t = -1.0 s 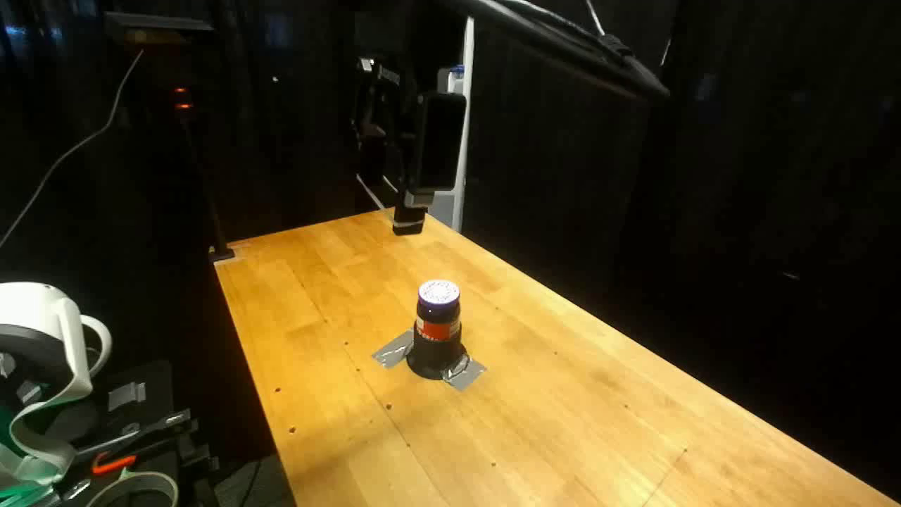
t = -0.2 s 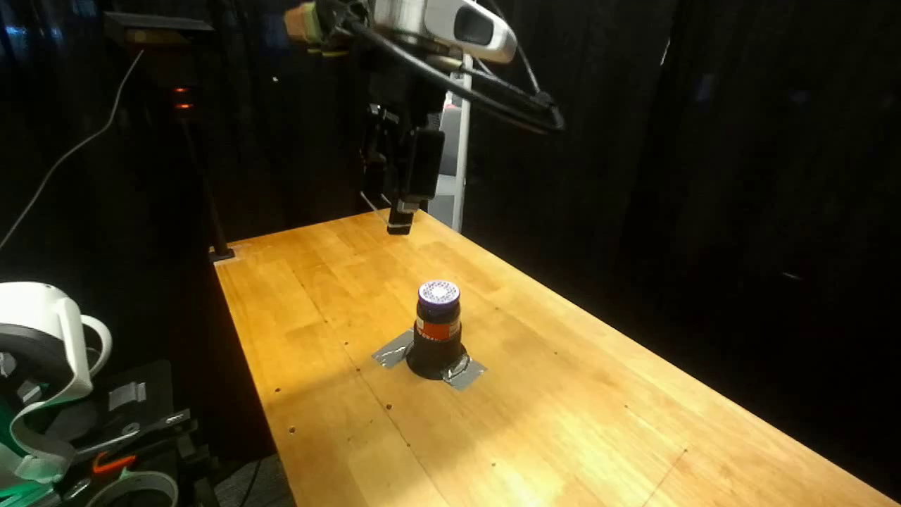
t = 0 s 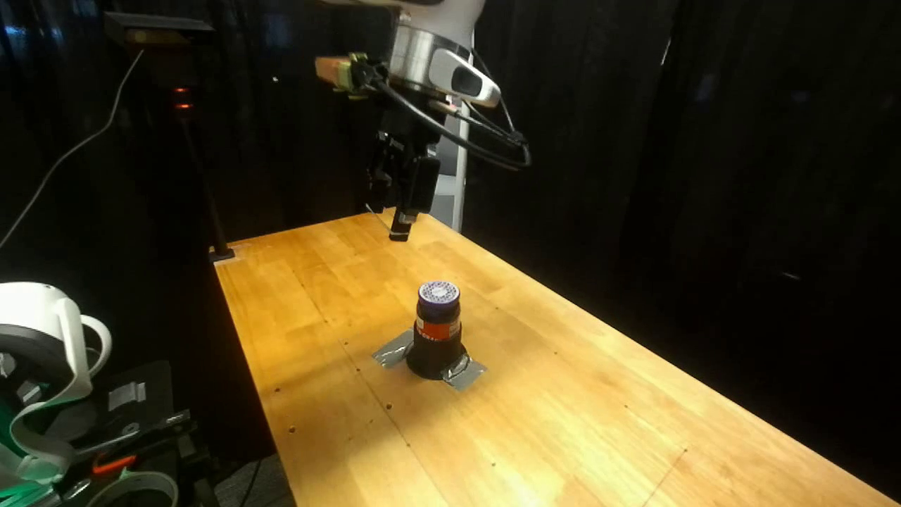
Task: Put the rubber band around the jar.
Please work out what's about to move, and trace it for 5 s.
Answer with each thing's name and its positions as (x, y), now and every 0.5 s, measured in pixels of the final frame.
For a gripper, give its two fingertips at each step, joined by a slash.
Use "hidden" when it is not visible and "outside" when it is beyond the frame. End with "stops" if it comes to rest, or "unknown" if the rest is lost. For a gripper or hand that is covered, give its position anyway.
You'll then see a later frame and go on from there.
thin tan rubber band: (386, 221) (434, 252) (455, 277) (451, 295) (443, 297) (434, 300) (425, 306) (424, 312) (422, 318) (424, 321) (430, 317)
gripper: (399, 240)/(376, 214) (445, 270)/(425, 244) (466, 295)/(446, 268) (461, 313)/(442, 285) (452, 319)/(433, 291) (439, 321)/(423, 291) (428, 326)/(414, 294) (428, 330)/(414, 294) (418, 340)/(407, 301) (414, 346)/(408, 314) (416, 340)/(414, 332)

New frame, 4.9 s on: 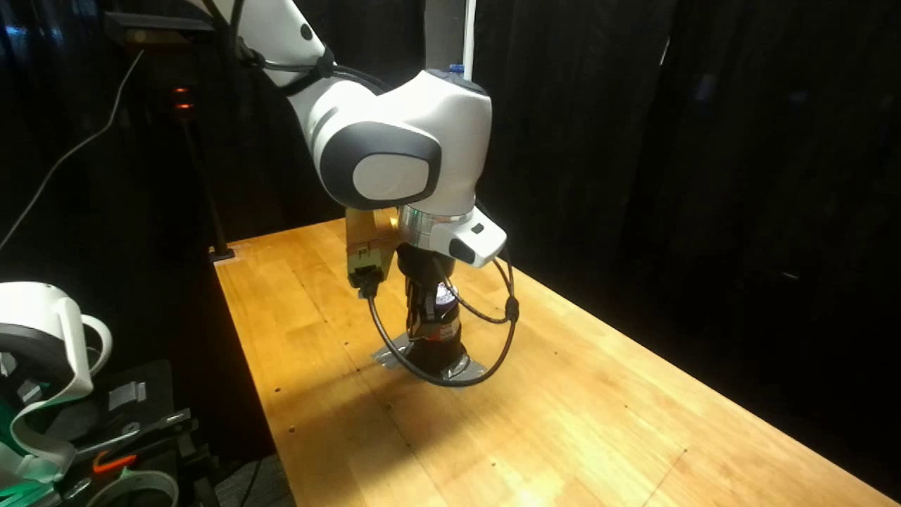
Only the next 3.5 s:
gripper: (415, 341)/(411, 327) (421, 334)/(420, 329) (413, 306)/(411, 300) (414, 298)/(412, 293) (407, 299)/(404, 293) (399, 274)/(396, 268) (374, 339)/(363, 318) (356, 356)/(325, 320)

